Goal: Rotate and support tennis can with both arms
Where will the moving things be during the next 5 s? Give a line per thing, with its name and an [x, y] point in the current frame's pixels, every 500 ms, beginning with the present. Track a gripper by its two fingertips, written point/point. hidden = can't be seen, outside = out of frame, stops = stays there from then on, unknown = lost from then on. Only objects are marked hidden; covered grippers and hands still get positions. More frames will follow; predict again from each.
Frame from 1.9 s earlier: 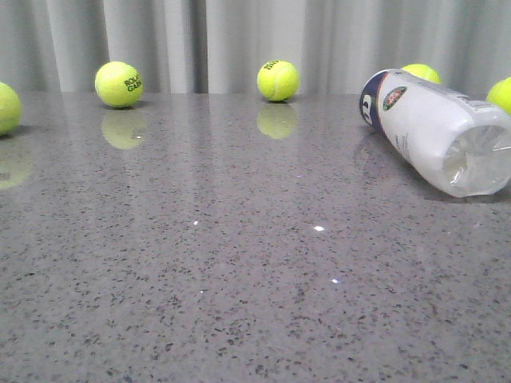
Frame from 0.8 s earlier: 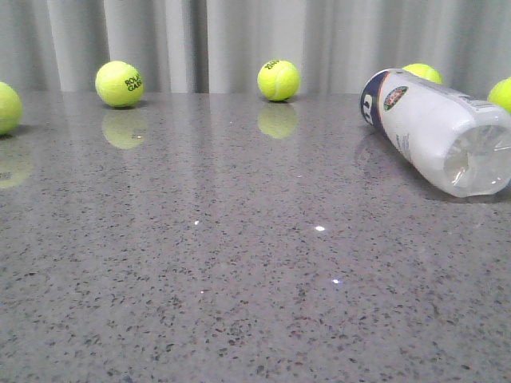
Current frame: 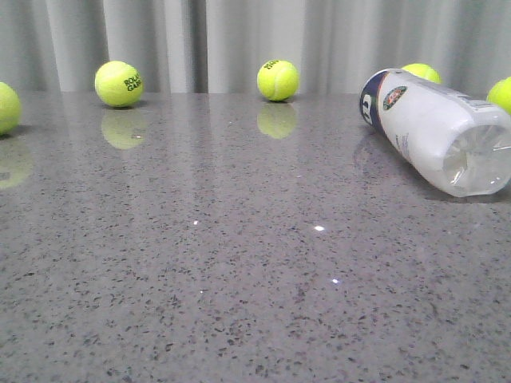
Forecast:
white and blue tennis can: [436, 132] [436, 132] [440, 133] [442, 133] [379, 48] [292, 64] [287, 118] [287, 130] [286, 126] [284, 122] [283, 121]
right gripper: outside [461, 10]/[509, 4] [387, 111]/[458, 102] [394, 124]/[461, 112] [334, 51]/[362, 40] [276, 97]/[268, 75] [274, 145]/[262, 114] [276, 160]/[260, 117] [281, 143]/[258, 95] [280, 133]/[258, 83] [278, 129]/[257, 77]

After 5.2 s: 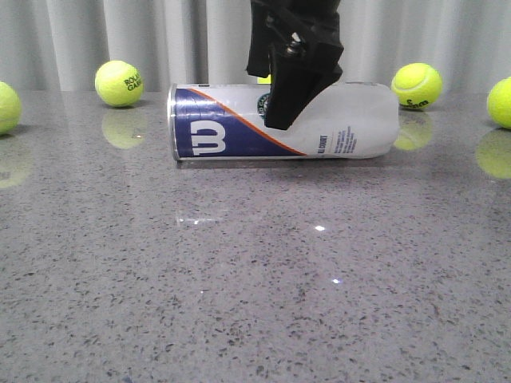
right gripper: [276, 128]/[257, 76] [287, 38]/[267, 0] outside outside outside outside outside outside outside outside outside

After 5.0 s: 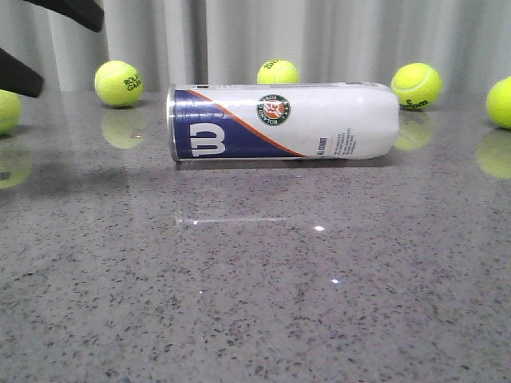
white and blue tennis can: [283, 122] [283, 120] [283, 121] [237, 76] [191, 31] [67, 55] [26, 122] [4, 142] hidden [2, 144] [2, 144]
left gripper: [101, 23]/[40, 88] [177, 44]/[132, 112] [243, 65]/[204, 120] outside outside outside outside outside outside outside outside

